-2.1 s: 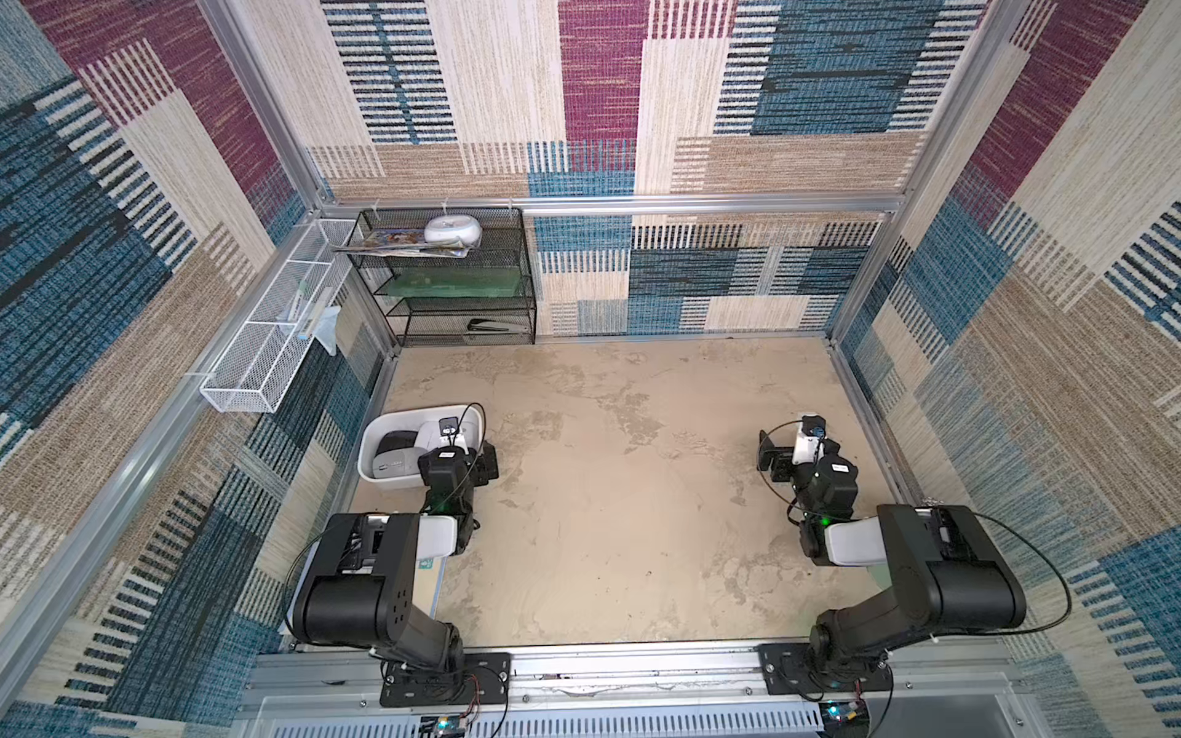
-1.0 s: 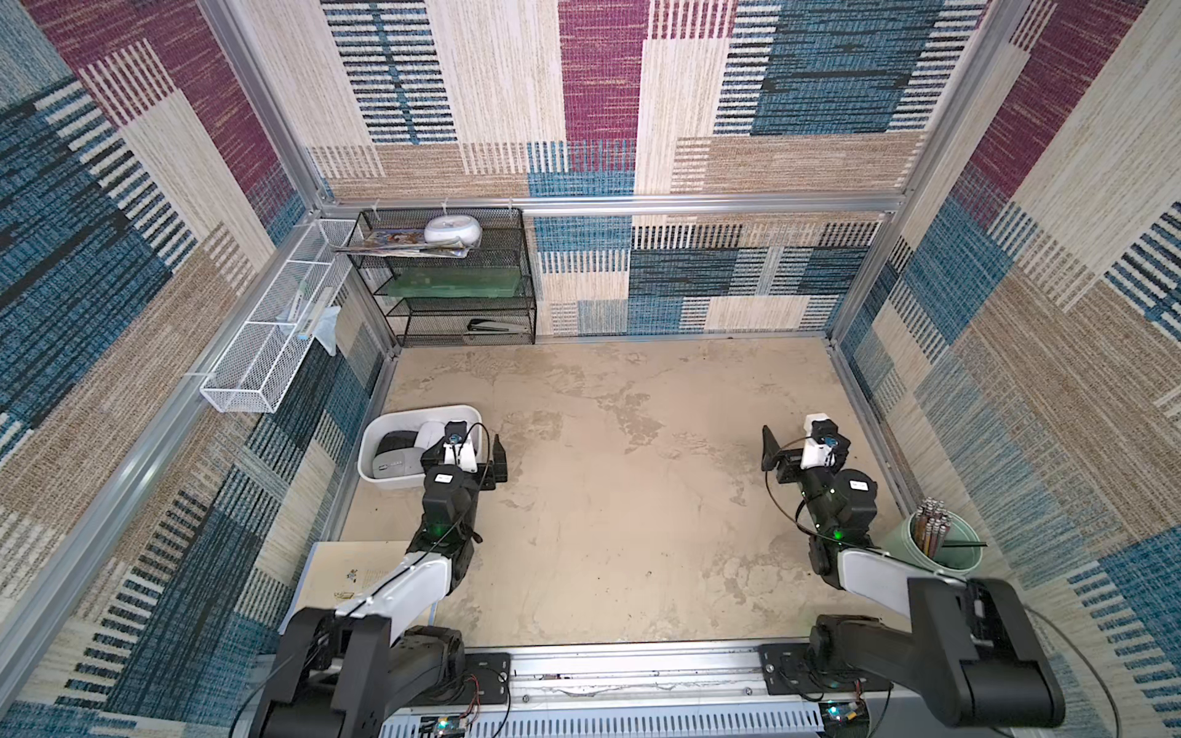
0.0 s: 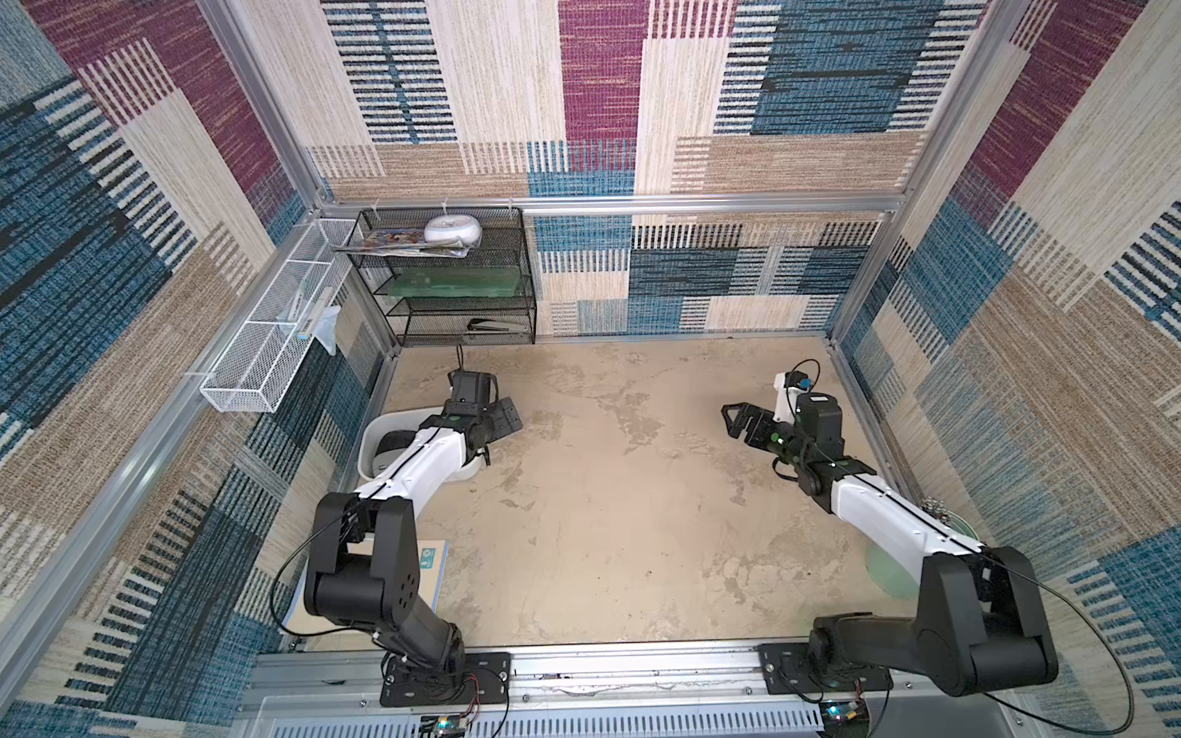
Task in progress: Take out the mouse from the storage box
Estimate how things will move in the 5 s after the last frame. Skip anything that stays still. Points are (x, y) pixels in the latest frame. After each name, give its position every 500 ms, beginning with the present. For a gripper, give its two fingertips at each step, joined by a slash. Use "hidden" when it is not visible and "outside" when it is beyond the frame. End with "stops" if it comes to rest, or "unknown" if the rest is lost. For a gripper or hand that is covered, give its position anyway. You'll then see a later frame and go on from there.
white storage box: (423, 446) (448, 451) (481, 463) (524, 489) (532, 489) (554, 492) (601, 495) (632, 496) (647, 499) stops
grey mouse: (397, 463) (422, 465) (439, 467) hidden (505, 499) (525, 505) (577, 514) (610, 516) (624, 518) stops
black mouse: (399, 443) (428, 443) (463, 450) (506, 470) (512, 471) (530, 477) (574, 485) (602, 488) (614, 489) stops
white mouse: hidden hidden hidden hidden (541, 482) (562, 487) (605, 491) (635, 492) (649, 494) stops
dark grey mouse: hidden hidden hidden (552, 518) (555, 519) (578, 522) (630, 523) (663, 523) (678, 525) hidden hidden
pale pink mouse: hidden hidden hidden hidden (569, 495) (589, 498) (636, 496) hidden hidden hidden hidden
robot's left gripper: (469, 434)/(510, 416) (493, 443)/(526, 429) (543, 485)/(579, 479) (563, 479)/(607, 478) (459, 462)/(497, 436) (490, 477)/(523, 455) (548, 494)/(585, 482) (590, 496)/(629, 492) (568, 503)/(609, 499) (558, 518)/(591, 510) (575, 488)/(601, 479)
robot's right gripper: (724, 408)/(760, 420) (699, 441)/(737, 445) (695, 464)/(733, 469) (682, 466)/(721, 469) (647, 488)/(684, 486) (630, 505)/(667, 500) (633, 502)/(672, 499) (665, 503)/(709, 503) (661, 503)/(702, 490) (641, 523)/(672, 498) (635, 526)/(663, 501)

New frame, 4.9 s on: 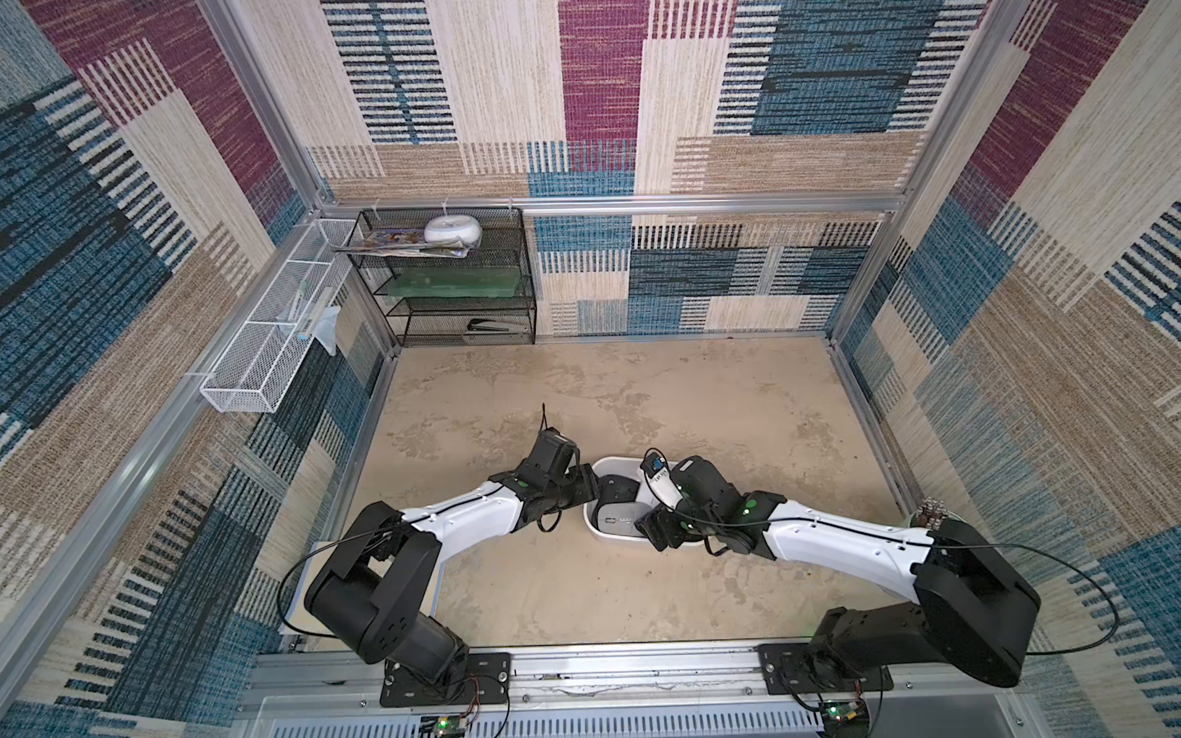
grey mouse: (624, 518) (618, 517) (617, 515) (617, 514) (628, 503) (654, 488) (721, 472) (742, 497) (734, 511) stops
robot's left gripper: (572, 493)/(599, 483) (595, 477)/(615, 471) (602, 471)/(619, 466) (593, 475)/(616, 469) (583, 481)/(610, 474) (561, 478)/(594, 473) (553, 481)/(588, 477) (554, 479)/(589, 476) (558, 479)/(592, 476) (564, 478)/(598, 478) (581, 474)/(617, 483)
robot's right gripper: (636, 526)/(664, 501) (622, 528)/(648, 500) (608, 525)/(633, 498) (612, 525)/(626, 509) (615, 522)/(626, 509) (640, 483)/(655, 475) (707, 465)/(723, 466) (737, 481)/(752, 487) (724, 497)/(737, 504) (722, 496)/(740, 506) (729, 491)/(761, 505)

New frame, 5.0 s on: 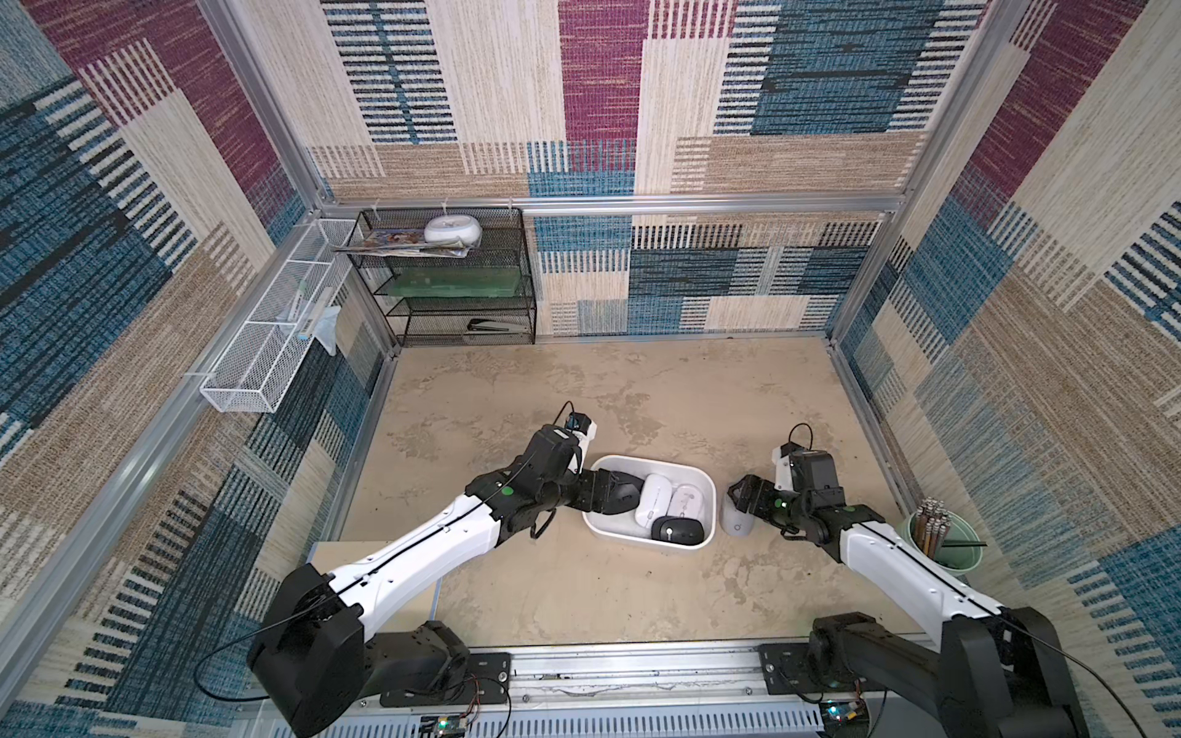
black mouse: (614, 493) hidden hidden hidden hidden hidden hidden hidden hidden (557, 467) (555, 473)
robot's left gripper: (581, 474)/(617, 483) (603, 482)/(637, 510) (610, 483)/(638, 516) (612, 482)/(635, 510) (613, 485)/(630, 508) (608, 482)/(632, 511) (612, 484)/(631, 506) (616, 474)/(637, 496) (573, 443)/(601, 453) (544, 457)/(572, 458) (542, 471)/(570, 470)

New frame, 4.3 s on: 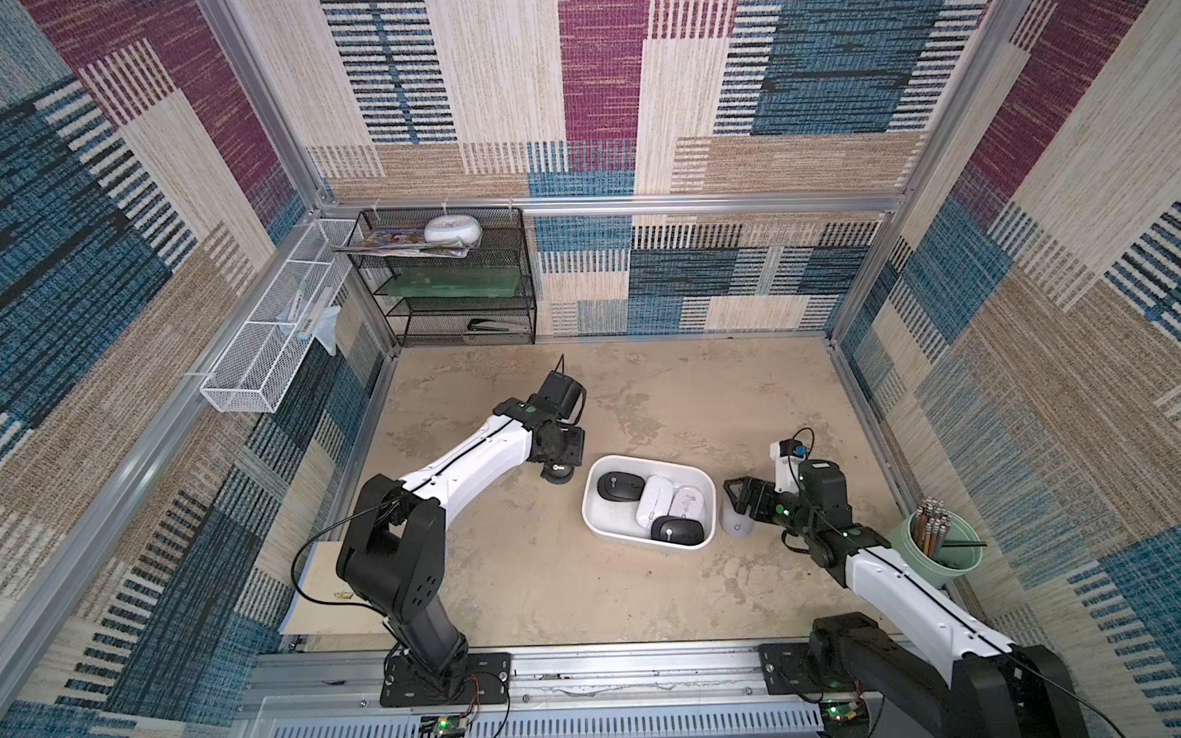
robot's left gripper: (550, 451)/(578, 453) (542, 466)/(569, 466) (543, 474)/(571, 473) (528, 468)/(566, 465) (597, 475)/(640, 485) (645, 491)/(683, 508) (639, 496)/(675, 512) (640, 496)/(671, 510) (642, 495)/(670, 507) (641, 492)/(668, 504) (637, 483)/(666, 495)

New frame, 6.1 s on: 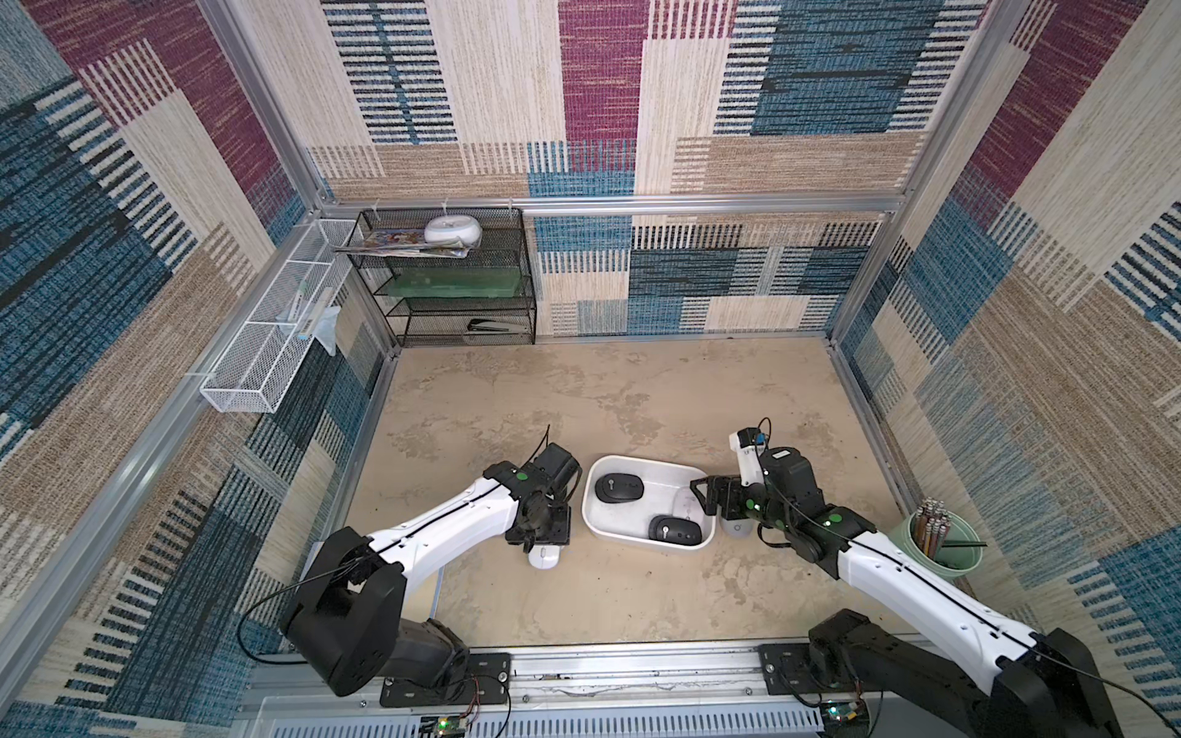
dark grey mouse: (675, 530) (675, 530) (675, 530) (675, 530) (675, 530) (675, 530) (672, 528) (664, 525) (651, 523) stops
robot's left gripper: (532, 536)/(563, 536) (531, 537)/(564, 535) (526, 521)/(568, 517) (532, 515)/(573, 508) (535, 513)/(575, 506) (551, 511)/(590, 506) (586, 512)/(617, 510) (589, 511)/(613, 508) (592, 506)/(614, 503) (596, 504)/(617, 501) (593, 495)/(620, 492)
robot's right gripper: (691, 485)/(727, 482) (676, 499)/(712, 493) (661, 500)/(696, 489) (621, 510)/(649, 487) (642, 520)/(671, 502) (665, 535)/(691, 521) (659, 536)/(688, 520) (655, 534)/(679, 521) (637, 528)/(658, 518) (630, 527)/(653, 516) (633, 516)/(657, 506)

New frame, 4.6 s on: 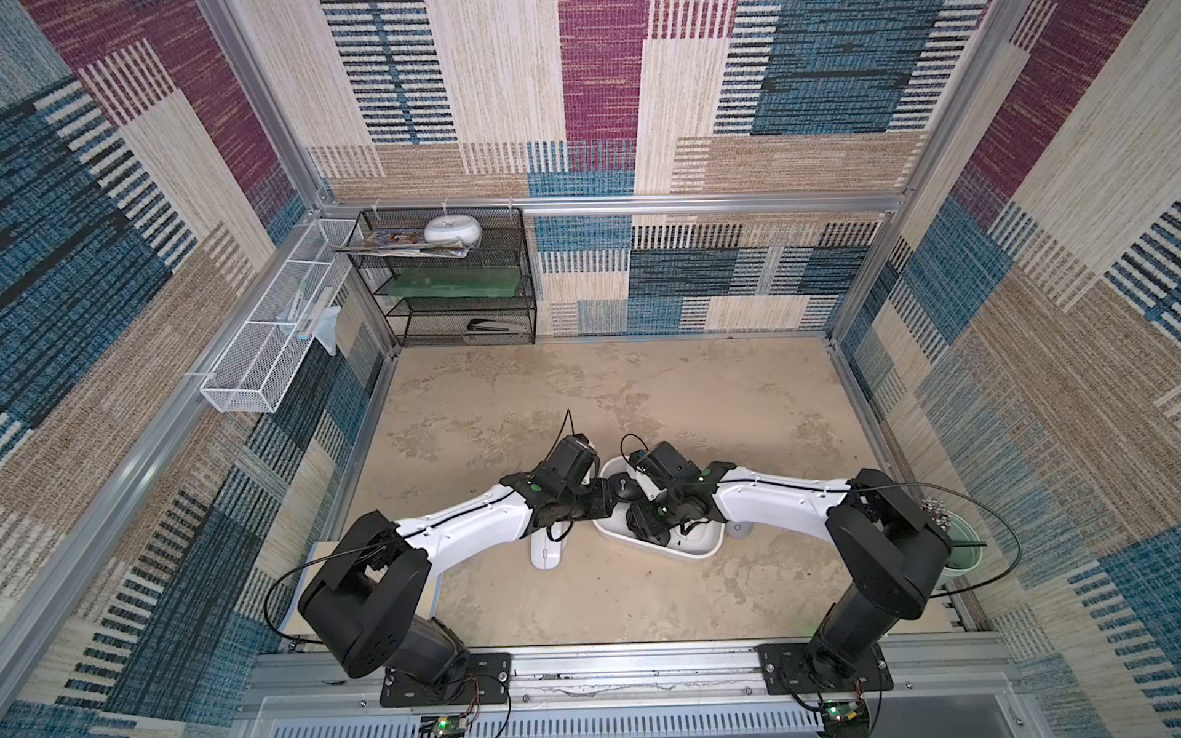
dark grey mouse: (650, 524) (654, 516) (650, 517) (623, 550) (602, 578) stops
robot's left gripper: (596, 503)/(617, 501) (590, 493)/(620, 490) (545, 482)/(585, 476) (482, 485)/(530, 472) (468, 486)/(517, 471) (462, 487)/(512, 471) (463, 489)/(514, 473) (489, 477)/(538, 465) (600, 478)/(646, 482) (664, 503)/(705, 522) (674, 512)/(712, 533)
robot's right gripper: (632, 526)/(652, 516) (635, 513)/(658, 503) (635, 502)/(659, 491) (600, 561)/(621, 539) (585, 584)/(604, 559) (581, 591)/(599, 566) (578, 588)/(602, 554) (640, 502)/(680, 478) (708, 484)/(758, 480) (744, 482)/(792, 495) (746, 482)/(792, 497)

